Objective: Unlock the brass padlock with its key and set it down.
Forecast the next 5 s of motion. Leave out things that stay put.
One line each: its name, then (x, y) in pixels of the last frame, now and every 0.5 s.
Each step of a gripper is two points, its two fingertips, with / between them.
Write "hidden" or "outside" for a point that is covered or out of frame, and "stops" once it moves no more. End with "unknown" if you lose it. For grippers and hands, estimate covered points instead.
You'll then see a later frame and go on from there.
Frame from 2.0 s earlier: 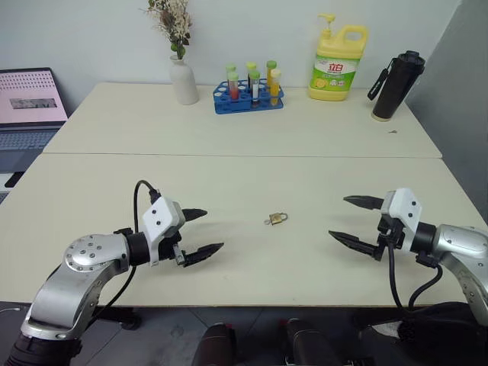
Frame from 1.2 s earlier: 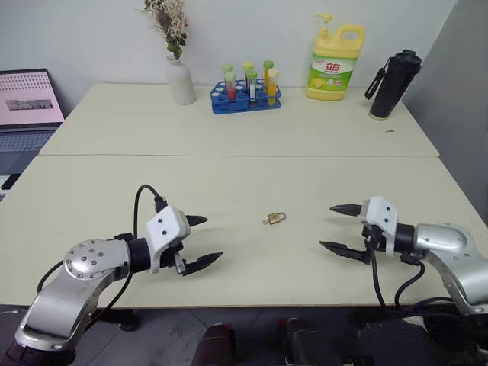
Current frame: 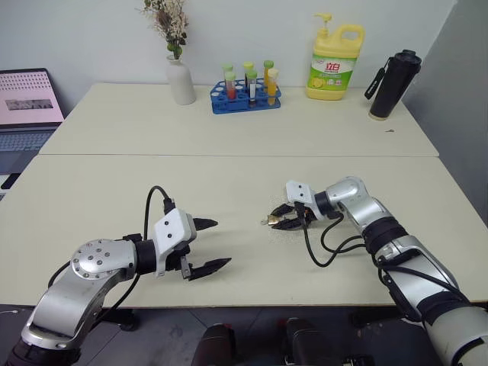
brass padlock: (276, 219) (291, 208) (304, 193) (300, 193) stops
small key: (265, 222) (278, 209) (293, 193) (289, 193) (285, 194) stops
left gripper: (218, 223)/(232, 259) (231, 209)/(246, 242) (256, 175)/(271, 203) (269, 183)/(277, 199) (281, 191)/(282, 195) (284, 194)/(283, 196) (284, 194)/(284, 196) (284, 192)/(285, 195) (284, 188)/(286, 196) (280, 182)/(291, 207) (288, 180)/(297, 202)
right gripper: (271, 214)/(271, 226) (285, 203)/(285, 214) (300, 185)/(301, 199) (296, 185)/(297, 199) (292, 185)/(292, 199) stops

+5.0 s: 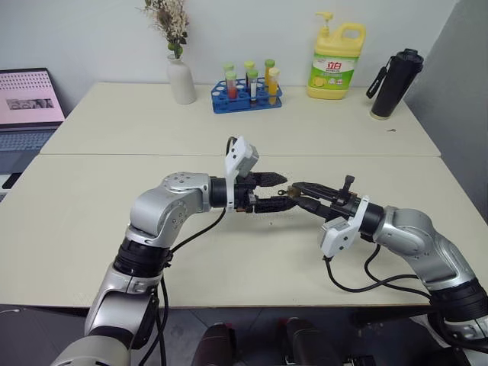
brass padlock: (297, 192) (298, 195) (300, 199) (301, 204) (300, 208) (299, 213) (301, 217) (300, 220) (299, 222) (298, 224) (291, 229)
small key: (284, 192) (285, 195) (286, 199) (287, 203) (286, 207) (284, 212) (286, 216) (286, 218) (285, 219) (284, 220) (278, 225)
left gripper: (288, 180)/(297, 202) (292, 186)/(297, 200) (293, 193)/(296, 203) (294, 201)/(295, 206) (293, 205)/(295, 211) (292, 210)/(294, 216) (294, 213)/(295, 220) (294, 216)/(295, 222) (293, 217)/(294, 224) (293, 217)/(294, 225) (285, 222)/(288, 229)
right gripper: (292, 185)/(292, 198) (296, 194)/(296, 205) (301, 206)/(301, 213) (307, 218)/(307, 222) (305, 208)/(304, 211) (303, 202)/(303, 205) (302, 205)/(302, 208) (301, 209)/(301, 213) (301, 214)/(301, 219) (301, 218)/(301, 223) (317, 230)/(315, 245)

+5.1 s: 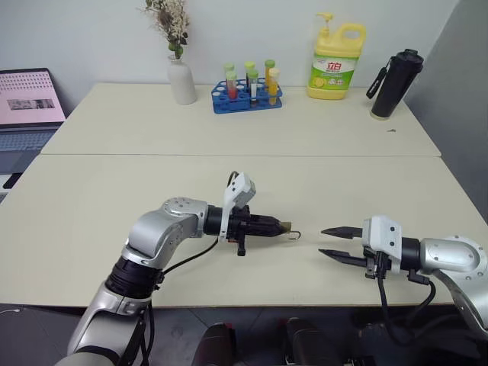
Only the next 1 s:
small key: (277, 226) (276, 230) (274, 239)
left gripper: (283, 223)/(287, 230) (283, 226)/(287, 232) (282, 213)/(295, 226)
right gripper: (320, 232)/(318, 249) (313, 225)/(305, 266) (316, 222)/(307, 262)

